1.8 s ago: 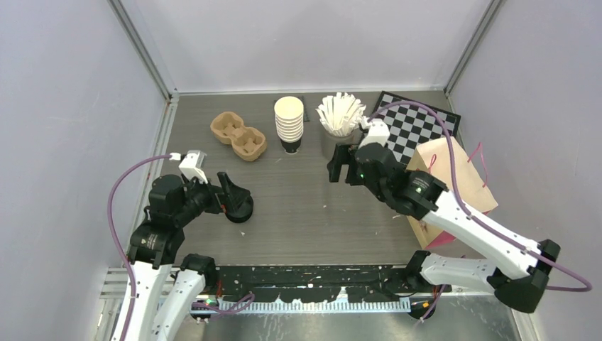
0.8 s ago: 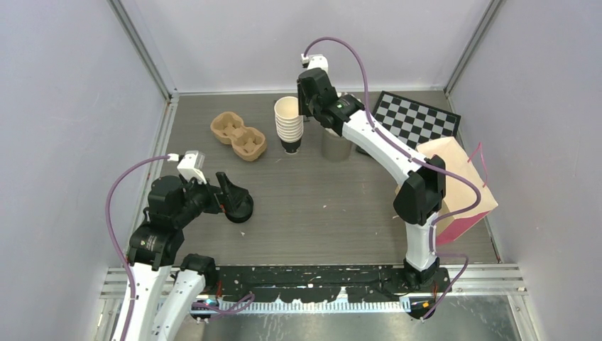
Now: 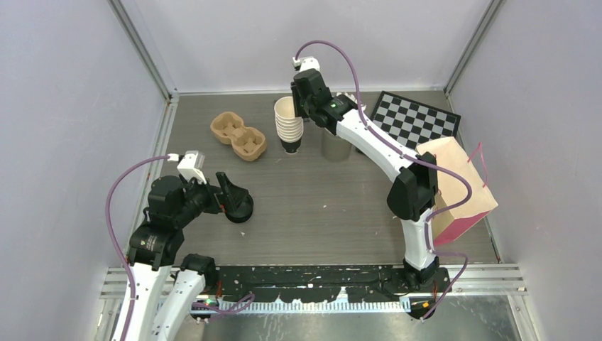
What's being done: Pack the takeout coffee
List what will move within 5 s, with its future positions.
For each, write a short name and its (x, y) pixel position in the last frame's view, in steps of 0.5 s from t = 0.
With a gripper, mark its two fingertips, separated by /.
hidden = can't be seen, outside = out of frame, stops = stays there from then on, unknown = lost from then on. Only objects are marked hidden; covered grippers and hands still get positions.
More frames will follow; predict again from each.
white paper cup: (290, 116) (290, 116) (289, 116) (287, 115) (288, 109) (289, 101) (290, 89) (304, 130) (312, 197) (314, 209) (317, 206)
robot's right gripper: (297, 107)/(305, 105) (296, 106)/(304, 104) (300, 107)/(302, 106) (298, 104)/(299, 104) (301, 101)/(301, 101) (301, 93)/(301, 93) (303, 81)/(303, 81) (319, 112)/(319, 112) (321, 188)/(321, 188) (325, 195)/(326, 195) (319, 190)/(335, 184)

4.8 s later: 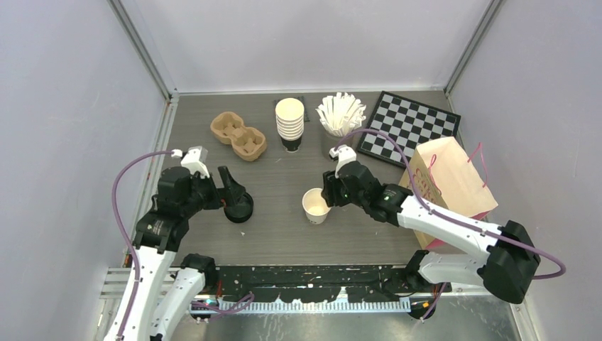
robot's left gripper: (218, 190)/(244, 187) (220, 196)/(234, 193) (216, 201)/(226, 199) (220, 205)/(227, 203) (223, 205)/(226, 204) (225, 204)/(226, 203) (229, 203)/(229, 203) (230, 200)/(230, 200) (230, 200)/(230, 199) (230, 200)/(230, 199) (224, 201)/(229, 200)
robot's right gripper: (323, 194)/(334, 190) (320, 188)/(336, 181) (321, 189)/(337, 181) (325, 189)/(340, 181) (329, 190)/(344, 181) (330, 190)/(346, 182) (321, 186)/(337, 180) (295, 180)/(311, 175) (268, 188)/(278, 186) (254, 196)/(259, 195) (254, 195)/(255, 195)

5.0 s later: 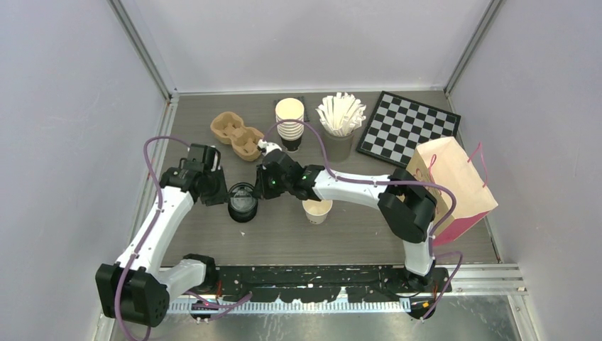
black plastic lid: (243, 197) (245, 195) (250, 191) (263, 185) (280, 175) (290, 170) (294, 172) (297, 174) (313, 176) (334, 179) (334, 193)
robot's left gripper: (224, 201)/(229, 200) (226, 196)/(236, 193) (238, 194)/(239, 194) (254, 191)/(254, 191) (274, 173)/(274, 172) (290, 183)/(290, 182) (292, 185)/(292, 185) (293, 185)/(293, 182) (284, 185)/(290, 178) (270, 192)/(281, 188) (250, 193)/(262, 189)
robot's right gripper: (254, 195)/(255, 195) (257, 193)/(258, 193) (263, 191)/(264, 190) (272, 186)/(288, 173) (304, 199)/(317, 164) (293, 197)/(304, 162) (290, 196)/(300, 161) (291, 191)/(301, 159) (304, 178)/(320, 152) (322, 180)/(345, 165) (322, 195)/(343, 181)

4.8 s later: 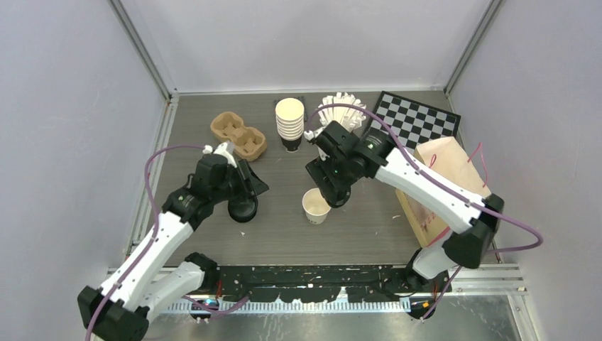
white paper cup: (317, 206) (317, 206) (317, 206) (317, 206) (319, 206) (321, 205) (327, 203) stops
black plastic lid: (337, 193) (327, 192) (322, 195) (318, 198) (315, 201) (311, 203) (315, 203) (315, 202) (325, 188) (324, 190) (324, 193)
robot's left gripper: (255, 191)/(267, 187) (253, 198)/(264, 193) (252, 200)/(264, 195) (252, 199)/(263, 195) (251, 200)/(263, 195) (252, 200)/(263, 195) (252, 200)/(264, 196) (253, 200)/(264, 196) (275, 202)/(287, 200) (293, 188)/(303, 184) (303, 192)/(312, 189)
robot's right gripper: (325, 195)/(346, 181) (316, 194)/(336, 180) (310, 198)/(330, 184) (307, 202)/(327, 187) (306, 205)/(327, 188) (309, 203)/(325, 190) (318, 199)/(324, 195) (317, 198)/(322, 195) (330, 183)/(334, 181) (328, 187)/(333, 186) (328, 189)/(333, 187)

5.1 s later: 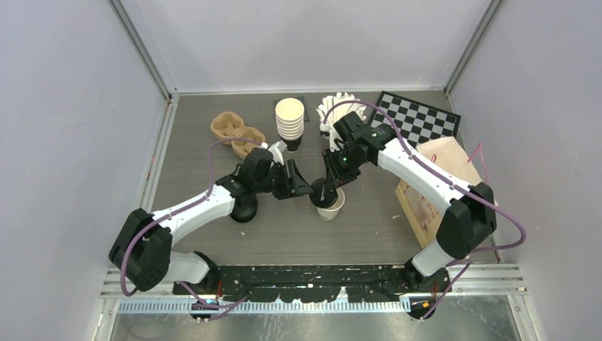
robot's left gripper: (303, 193)/(312, 190) (305, 193)/(315, 190) (307, 196)/(316, 193) (311, 195)/(318, 193) (315, 193)/(321, 192) (318, 190)/(324, 188) (320, 190)/(326, 189) (318, 191)/(325, 189) (315, 191)/(325, 189) stops
robot's right gripper: (329, 189)/(334, 187) (332, 187)/(338, 186) (333, 189)/(341, 187) (335, 189)/(342, 187) (335, 188)/(345, 185) (337, 191)/(350, 188) (340, 195)/(349, 192) (342, 194)/(347, 193) (342, 194)/(347, 193) (341, 191)/(345, 190) (338, 188)/(342, 187)

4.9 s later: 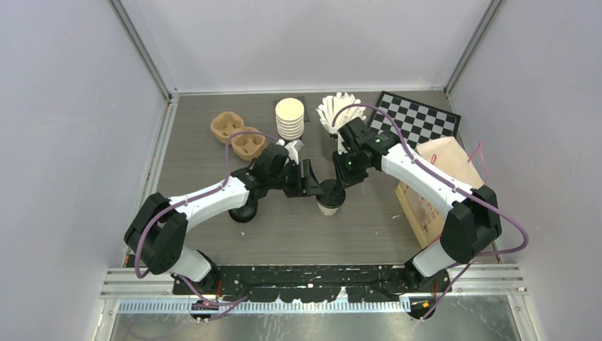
white paper cup: (330, 198) (329, 196) (329, 196) (327, 196) (319, 198) (318, 198) (319, 197) (320, 196) stops
black plastic lid: (330, 193) (329, 191) (330, 191) (328, 191) (319, 192) (318, 192) (319, 192) stops
robot's left gripper: (312, 194)/(324, 192) (312, 192)/(323, 191) (313, 193)/(322, 192) (314, 192)/(322, 191) (303, 192)/(314, 191) (300, 191)/(309, 189) (302, 191)/(311, 190) (303, 191)/(311, 190) (304, 193)/(311, 191) (306, 193)/(313, 190) (310, 194)/(316, 192)
robot's right gripper: (339, 188)/(343, 187) (338, 185)/(341, 184) (338, 185)/(343, 184) (337, 187)/(342, 186) (327, 187)/(331, 187) (325, 188)/(332, 188) (326, 179)/(335, 178) (321, 184)/(323, 184) (322, 188)/(323, 188) (320, 186)/(323, 186) (326, 187)/(330, 187)

